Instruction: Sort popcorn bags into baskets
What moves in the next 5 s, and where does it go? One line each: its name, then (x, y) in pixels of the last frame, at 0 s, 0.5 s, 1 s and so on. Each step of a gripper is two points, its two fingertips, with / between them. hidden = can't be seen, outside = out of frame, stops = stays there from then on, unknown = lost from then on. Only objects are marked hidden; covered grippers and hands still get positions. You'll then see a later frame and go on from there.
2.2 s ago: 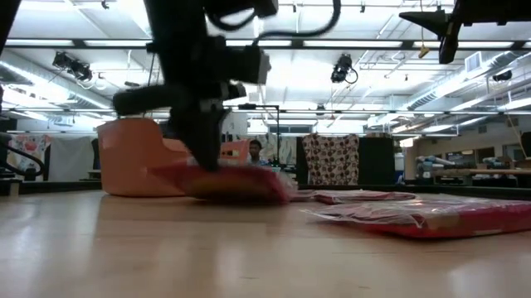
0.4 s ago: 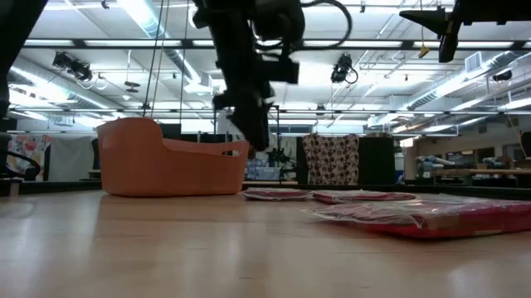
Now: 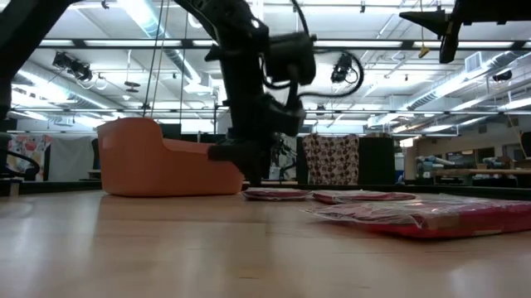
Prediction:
red popcorn bag: (278, 195) (287, 198) (285, 198) (286, 198) (279, 192) (261, 122) (219, 136) (190, 149) (186, 152) stops
robot's left gripper: (268, 177)/(261, 187) (291, 188)/(283, 190) (281, 168)/(266, 173) (258, 195)/(241, 203) (248, 194)/(248, 195) (239, 110)/(239, 110) (186, 102)/(186, 102) (164, 144)/(165, 145) (206, 117)/(210, 112) (300, 107)/(305, 100) (339, 162)/(349, 156)
robot's right gripper: outside/(400, 15) outside/(400, 14) outside/(400, 14) outside/(400, 14) outside/(400, 14) outside/(400, 13) outside/(400, 13) outside/(400, 14) (401, 2)/(399, 18) (391, 15)/(389, 31) outside

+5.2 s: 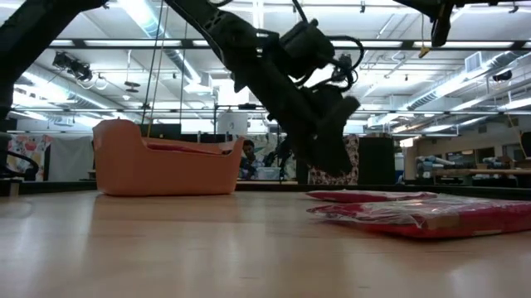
red popcorn bag: (371, 197) (328, 198) (311, 198) (312, 198) (310, 196) (286, 165) (226, 90) (178, 142) (180, 145) stops
robot's left gripper: (343, 174)/(354, 171) (298, 199)/(309, 193) (306, 166)/(314, 167) (324, 175)/(335, 183) (309, 199)/(315, 210) (291, 178)/(291, 179) (233, 85)/(234, 84) (179, 143)/(179, 143) (183, 145)/(184, 145) (197, 125)/(202, 124) (233, 87)/(238, 82)
robot's right gripper: outside outside outside outside outside outside outside/(394, 3) outside/(393, 6) outside/(393, 5) outside/(393, 8) (387, 2)/(383, 19)

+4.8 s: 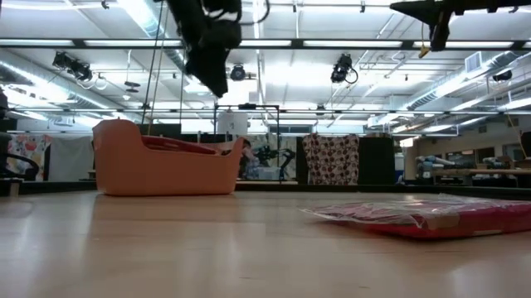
red popcorn bag: (431, 217) (431, 217) (431, 217) (431, 217) (431, 217) (428, 216) (421, 206) (386, 148) (350, 92) (323, 60) (294, 46)
robot's left gripper: (221, 98)/(227, 95) (238, 76)/(244, 68) (259, 4)/outside outside outside outside outside (198, 10)/outside (208, 18)/outside (249, 28)/outside (272, 20)/outside
robot's right gripper: outside/(390, 7) (385, 22)/(379, 41) (433, 55)/(415, 72) outside/(483, 143) (509, 201)/(449, 191) (511, 232)/(452, 214) (484, 226)/(464, 220) (415, 141)/(415, 141) (371, 72)/(371, 72) (337, 13)/(337, 14) outside

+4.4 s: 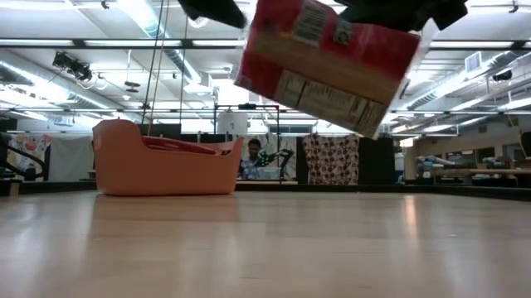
red popcorn bag: (329, 63) (300, 49) (270, 36) (237, 47) (201, 95) (180, 124) (185, 128) (187, 133) (186, 140) stops
robot's left gripper: (244, 23)/outside (266, 23)/outside (278, 17)/(278, 13) (217, 42)/(217, 41) (182, 100)/(182, 100) (175, 128)/(175, 128) (174, 125)/(182, 123) (172, 111)/(184, 97) (169, 91)/(177, 78) (164, 48)/(167, 37) (144, 55)/(148, 45)
robot's right gripper: (344, 28)/(344, 28) outside outside/(308, 4) (307, 13)/(306, 24) (298, 38)/(299, 48) (296, 31)/(297, 41) (296, 30)/(297, 40) (299, 22)/(298, 33) (301, 15)/(299, 27) outside/(324, 11) (348, 7)/(346, 18)

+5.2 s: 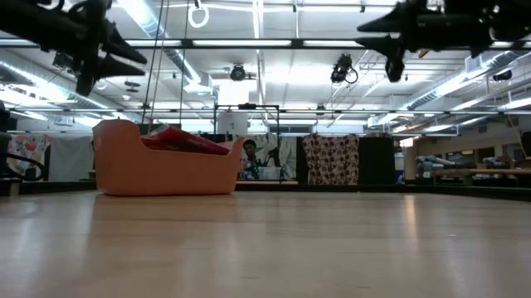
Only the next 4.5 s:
robot's left gripper: (146, 70)/(149, 60) (133, 82)/(136, 71) (127, 86)/(131, 76) (123, 93)/(127, 87) stops
robot's right gripper: (357, 26)/(355, 37) (390, 48)/(388, 58) (395, 80)/(395, 84) (397, 99)/(397, 102) stops

